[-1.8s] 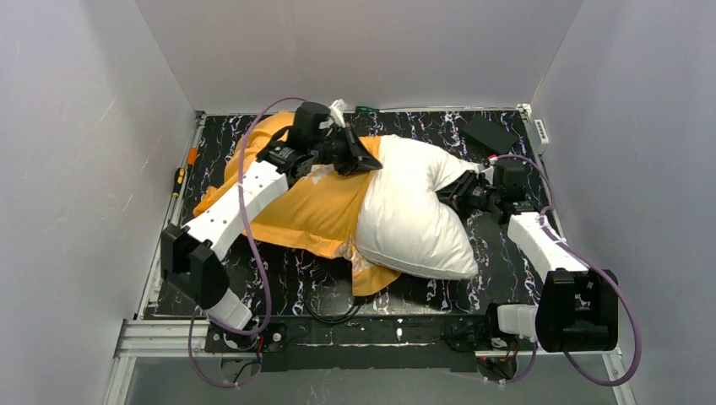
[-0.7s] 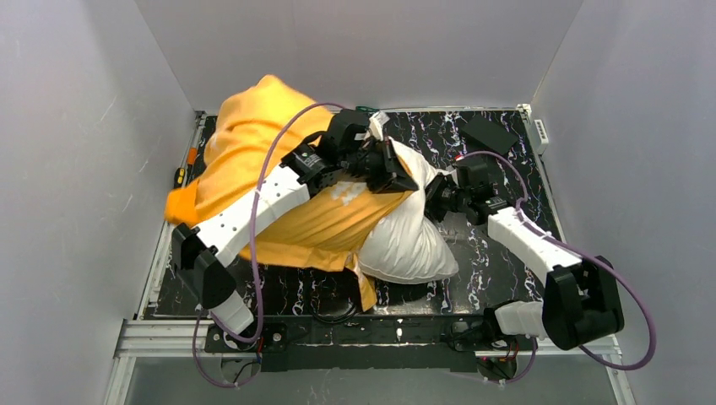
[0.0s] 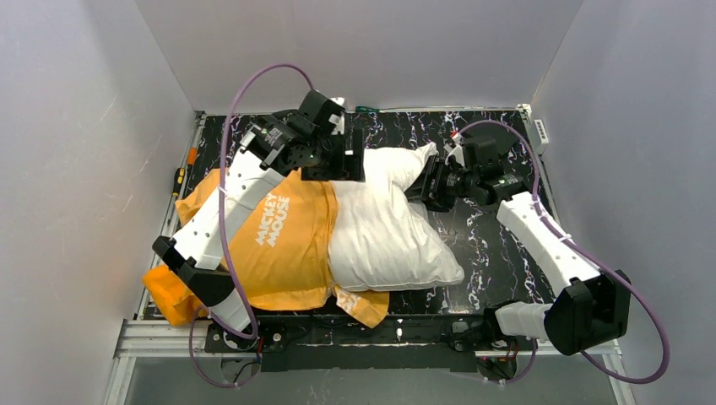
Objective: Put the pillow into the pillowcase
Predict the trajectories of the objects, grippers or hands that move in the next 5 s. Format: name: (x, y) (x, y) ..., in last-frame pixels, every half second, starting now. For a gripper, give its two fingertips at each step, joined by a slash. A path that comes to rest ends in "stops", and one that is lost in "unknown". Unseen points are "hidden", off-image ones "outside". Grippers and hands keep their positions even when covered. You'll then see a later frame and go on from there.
white pillow: (333, 226) (333, 224) (333, 221) (333, 217) (284, 229) (273, 232) (274, 232) (286, 227) (300, 220) (338, 187) (367, 168)
orange pillowcase: (265, 244) (265, 239) (266, 236) (267, 232) (216, 239) (204, 241) (205, 241) (221, 233) (242, 221) (301, 154) (358, 130)
robot's left gripper: (332, 176)/(363, 179) (308, 159)/(335, 157) (327, 155)/(327, 155) (347, 143)/(347, 143) (452, 138)/(452, 138) (293, 135)/(330, 138) (252, 176)/(283, 187) (261, 176)/(261, 176) (329, 157)/(329, 157) (399, 145)/(399, 145) (413, 149)/(413, 149)
robot's right gripper: (401, 196)/(414, 204) (421, 166)/(440, 184) (405, 169)/(406, 170) (389, 165)/(389, 165) (345, 181)/(345, 181) (350, 184)/(350, 184) (352, 187)/(352, 188) (353, 187)/(353, 188) (359, 182)/(359, 183) (370, 178)/(370, 178) (385, 179)/(385, 180)

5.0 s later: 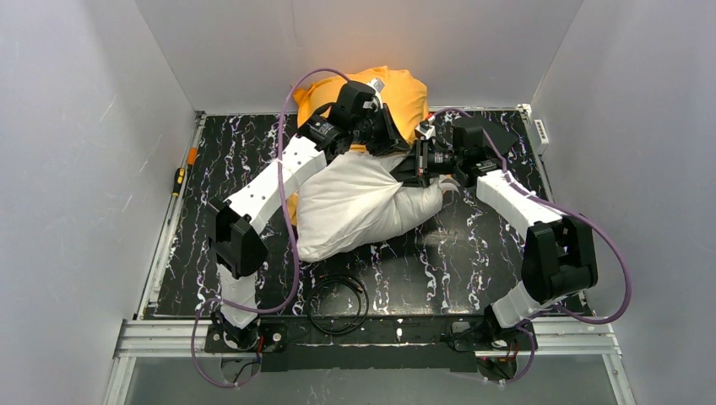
white pillow: (367, 168) (369, 170) (380, 168) (380, 169) (379, 168) (364, 167) (349, 176) (360, 214) (370, 251) (375, 268) (377, 265)
orange pillowcase: (358, 130) (358, 132) (359, 124) (365, 120) (363, 119) (342, 126) (309, 159) (330, 221) (351, 283) (360, 312) (360, 312)
robot's left gripper: (412, 149)/(412, 149) (417, 165)/(417, 165) (341, 168)/(374, 174) (299, 168)/(329, 171) (319, 158)/(319, 158) (318, 160)/(318, 160) (354, 190)/(354, 190) (417, 225)/(417, 225) (447, 243)/(447, 243) (357, 188)/(383, 183) (343, 234)/(361, 224)
robot's right gripper: (384, 179)/(384, 179) (396, 183)/(396, 183) (429, 187)/(443, 197) (434, 202)/(459, 218) (411, 223)/(428, 246) (390, 207)/(394, 211) (413, 187)/(414, 188) (415, 184)/(416, 184) (387, 188)/(388, 189) (387, 195)/(387, 196) (386, 195)/(387, 196)

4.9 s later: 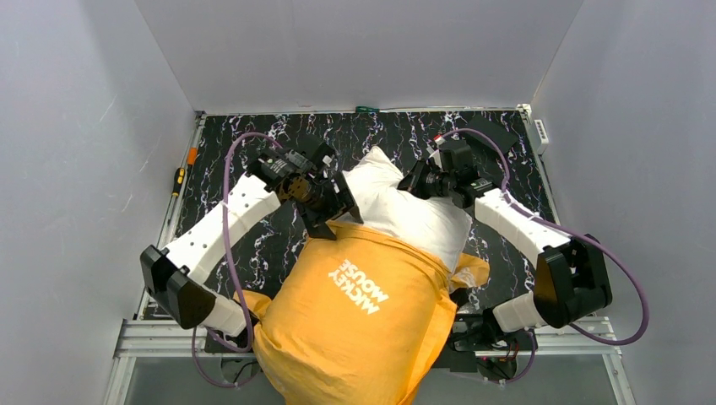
white pillow: (376, 266) (385, 254) (386, 226) (378, 187) (370, 167) (369, 163) (374, 165) (375, 167) (375, 166) (374, 163) (379, 161)
orange pillowcase: (359, 313) (363, 300) (351, 264) (320, 204) (329, 137) (335, 126) (346, 122) (347, 122) (347, 122) (341, 123) (337, 123)
robot's left gripper: (339, 235)/(361, 223) (375, 185)/(375, 185) (412, 144)/(412, 144) (414, 117)/(414, 117) (437, 143)/(437, 143) (434, 151)/(436, 151) (307, 182)/(341, 178) (302, 213)/(326, 202) (325, 210)/(325, 210) (340, 225)/(340, 225) (359, 236)/(359, 236)
robot's right gripper: (386, 195)/(386, 196) (396, 192)/(396, 193) (430, 162)/(430, 163) (436, 158)/(436, 159) (414, 177)/(414, 178) (410, 181)/(410, 182) (418, 197)/(435, 214) (380, 207)/(411, 199) (354, 253)/(375, 232) (362, 213)/(362, 213) (364, 203)/(365, 203)

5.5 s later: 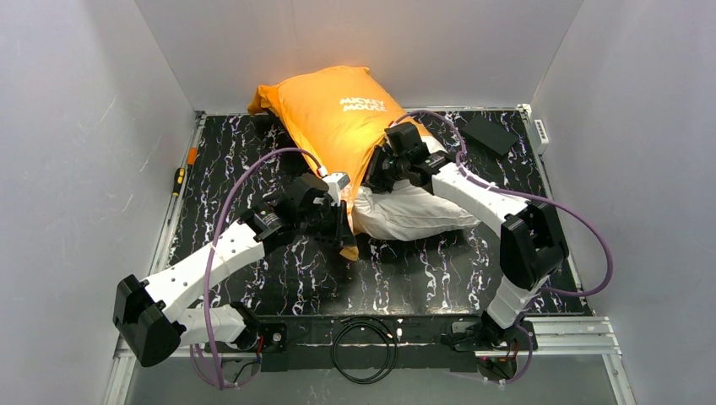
white pillow: (379, 158) (375, 161) (372, 167) (354, 182) (317, 196) (310, 196) (308, 188) (305, 175) stops
orange pillowcase: (336, 124) (330, 129) (324, 139) (315, 135) (309, 133) (311, 138) (309, 130) (306, 117) stops
robot's left gripper: (357, 245)/(357, 245) (354, 252)/(354, 252) (314, 254)/(341, 261) (322, 223)/(350, 223) (329, 231)/(362, 231) (322, 248)/(353, 248) (334, 234)/(334, 234) (336, 209)/(336, 209) (334, 209)/(334, 209) stops
robot's right gripper: (353, 185)/(353, 185) (353, 185)/(367, 192) (418, 159)/(446, 169) (390, 196)/(414, 205) (385, 178)/(405, 189) (380, 208)/(399, 214) (389, 219)/(389, 219) (395, 236)/(414, 238) (368, 165)/(389, 168) (376, 191)/(376, 191) (374, 159)/(386, 167)

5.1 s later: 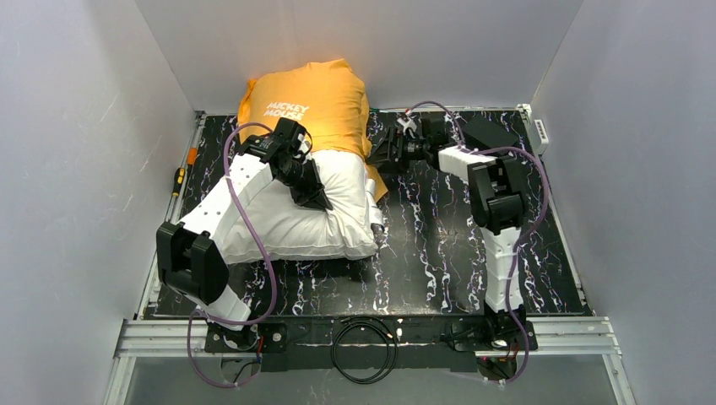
white pillow: (301, 170) (306, 170) (313, 172) (317, 182) (323, 179) (353, 169) (388, 176) (397, 180) stops
orange pillowcase: (304, 113) (314, 114) (328, 119) (342, 134) (339, 136) (378, 135) (430, 166) (444, 178) stops
robot's left gripper: (329, 207)/(329, 207) (326, 202)/(326, 202) (327, 202)/(327, 202) (296, 216)/(320, 202) (309, 253)/(313, 249) (337, 191)/(337, 191) (342, 211)/(342, 210) (344, 212)/(344, 212) (344, 212)/(344, 212) (345, 211)/(345, 211) (353, 207)/(353, 207)
robot's right gripper: (366, 161)/(377, 169) (370, 165)/(370, 165) (363, 207)/(363, 207) (360, 219)/(360, 219) (357, 219)/(357, 219) (350, 217)/(350, 217) (349, 265)/(353, 262) (358, 196)/(384, 189) (375, 190)/(381, 189) (372, 187)/(372, 187) (336, 188)/(336, 188)

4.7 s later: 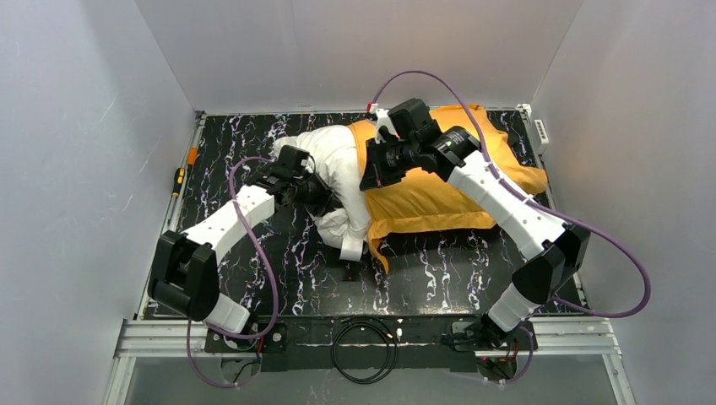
white pillow: (397, 179) (401, 181) (403, 190) (401, 196) (399, 197) (395, 199) (389, 204) (401, 193) (388, 170) (376, 167) (370, 170)
orange pillowcase: (444, 175) (436, 181) (444, 189) (450, 191) (450, 191) (443, 193) (436, 197) (437, 183) (405, 141) (392, 132) (392, 133)
robot's left gripper: (349, 209)/(349, 208) (353, 210)/(353, 210) (325, 210)/(342, 199) (315, 192)/(335, 183) (344, 181)/(345, 180) (374, 168)/(374, 168) (290, 215)/(319, 203) (332, 217)/(334, 216) (358, 208)/(358, 207) (327, 217)/(346, 204) (344, 264)/(367, 250)
robot's right gripper: (359, 188)/(359, 188) (332, 198)/(332, 198) (351, 162)/(375, 159) (362, 158)/(364, 158) (362, 146)/(362, 146) (350, 145)/(350, 145) (341, 161)/(341, 161) (331, 161)/(331, 161) (325, 165)/(326, 165) (388, 171)/(415, 180) (409, 240)/(431, 246)

